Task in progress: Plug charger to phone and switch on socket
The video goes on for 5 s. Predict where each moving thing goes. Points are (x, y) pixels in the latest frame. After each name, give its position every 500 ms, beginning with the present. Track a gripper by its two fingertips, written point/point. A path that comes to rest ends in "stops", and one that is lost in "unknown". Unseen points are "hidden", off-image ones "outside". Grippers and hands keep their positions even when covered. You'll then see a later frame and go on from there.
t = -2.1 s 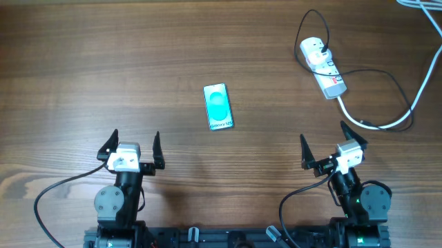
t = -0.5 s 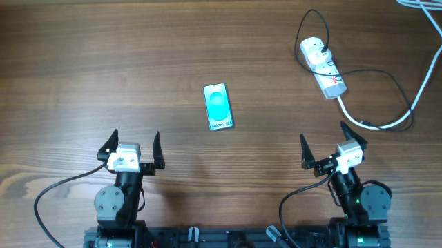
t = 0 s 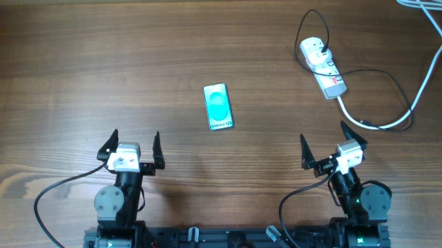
robot's left gripper: (118, 131)/(156, 133) (118, 131)/(156, 133) (118, 131)/(156, 133) (118, 131)/(156, 133) (118, 131)/(156, 133) (118, 131)/(156, 133) (118, 131)/(156, 133) (118, 131)/(156, 133) (117, 130)/(155, 132) (102, 140)/(142, 133) (108, 113)/(149, 97)

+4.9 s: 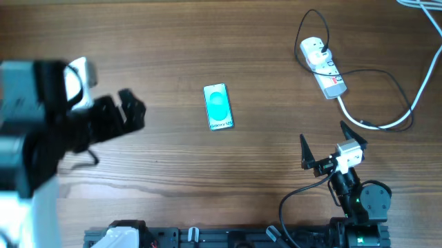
smartphone with turquoise screen: (218, 107) (218, 107) (218, 107) (218, 107) (218, 107) (215, 108) (214, 108) (209, 96) (218, 88) (227, 89) (228, 88)
robot's left gripper: (101, 121)/(143, 106) (142, 97)/(142, 97) (160, 95)/(194, 83) (200, 100)/(233, 98) (202, 105)/(232, 102) (205, 108)/(224, 107) (204, 109)/(224, 107) (203, 101)/(220, 91) (212, 94)/(225, 82) (221, 94)/(234, 83) (223, 94)/(236, 84)
robot's right gripper: (302, 135)/(339, 122) (302, 135)/(339, 122) (302, 135)/(339, 122) (302, 135)/(339, 122) (302, 135)/(339, 122) (302, 135)/(339, 122) (302, 135)/(339, 122) (302, 135)/(339, 122) (299, 125)/(333, 106) (296, 64)/(313, 67) (229, 98)/(246, 98)

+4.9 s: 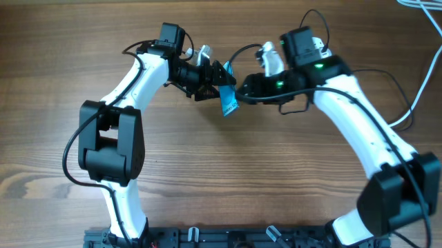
smartphone with turquoise screen: (228, 88) (229, 85) (229, 70) (227, 46) (226, 40) (227, 37) (227, 31) (227, 30) (225, 32) (224, 30) (223, 28)
robot's left gripper: (222, 94)/(235, 83) (223, 95)/(237, 84) (228, 65)/(234, 57) (238, 48)/(238, 44) (238, 40)/(238, 39) (240, 41)/(240, 39) (233, 35)/(233, 31) (235, 29)/(235, 26) (239, 30)/(239, 27) (236, 27)/(236, 24) (235, 26)/(235, 23)
robot's right gripper: (236, 95)/(253, 96) (230, 103)/(231, 103) (237, 84)/(237, 84) (227, 64)/(227, 65) (224, 55)/(229, 60) (228, 61)/(229, 61) (228, 52)/(228, 53) (227, 56)/(227, 56) (227, 56)/(227, 56) (225, 54)/(226, 55) (225, 52)/(225, 53)

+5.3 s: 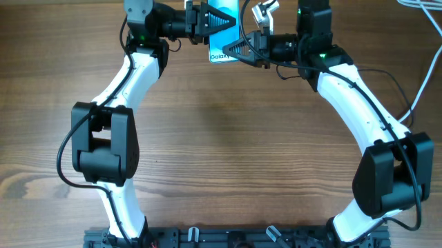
smartphone with turquoise screen: (224, 26) (224, 26) (221, 60) (204, 86) (204, 87) (204, 88) (211, 86) stops
black charger cable: (354, 71) (354, 71) (354, 71) (354, 71) (354, 71) (354, 71) (354, 71) (353, 71) (343, 67) (324, 65) (312, 70)
robot's left gripper: (235, 27)/(235, 22) (235, 25)/(235, 25) (231, 58)/(231, 57) (208, 88)/(208, 87) (207, 88)/(208, 88) (207, 88)/(208, 88) (222, 87)/(222, 86) (227, 84)/(227, 82) (227, 84)/(227, 82) (227, 84)/(227, 82) (226, 88)/(226, 87)
robot's right gripper: (225, 50)/(225, 51) (225, 50)/(229, 55) (232, 78)/(246, 81) (304, 106)/(340, 108) (392, 109)/(408, 122) (379, 127)/(386, 139) (379, 128)/(383, 134) (374, 125)/(376, 131) (374, 109)/(374, 110) (301, 108)/(301, 108) (254, 120)/(263, 129)

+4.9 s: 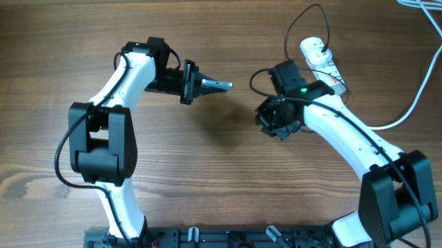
smartphone with turquoise screen: (212, 84) (212, 84) (211, 85) (211, 85) (194, 80) (191, 90) (196, 96) (172, 100) (165, 98) stops
black charger cable: (311, 70) (313, 70) (312, 71) (301, 78) (298, 81) stops
robot's left gripper: (226, 88)/(226, 87) (226, 88)/(226, 87) (225, 89)/(225, 88) (224, 88)/(224, 87) (210, 81)/(210, 80) (210, 88)/(211, 87) (209, 92)/(209, 91) (166, 96)/(167, 95) (162, 95)/(162, 94) stops
robot's right gripper: (257, 124)/(262, 128) (265, 113)/(281, 110) (275, 114)/(284, 106) (265, 136)/(267, 135) (255, 146)/(258, 144) (253, 143)/(255, 140) (243, 138)/(252, 129) (242, 135)/(253, 124) (258, 139)/(264, 134) (259, 121)/(267, 114) (246, 130)/(256, 122)

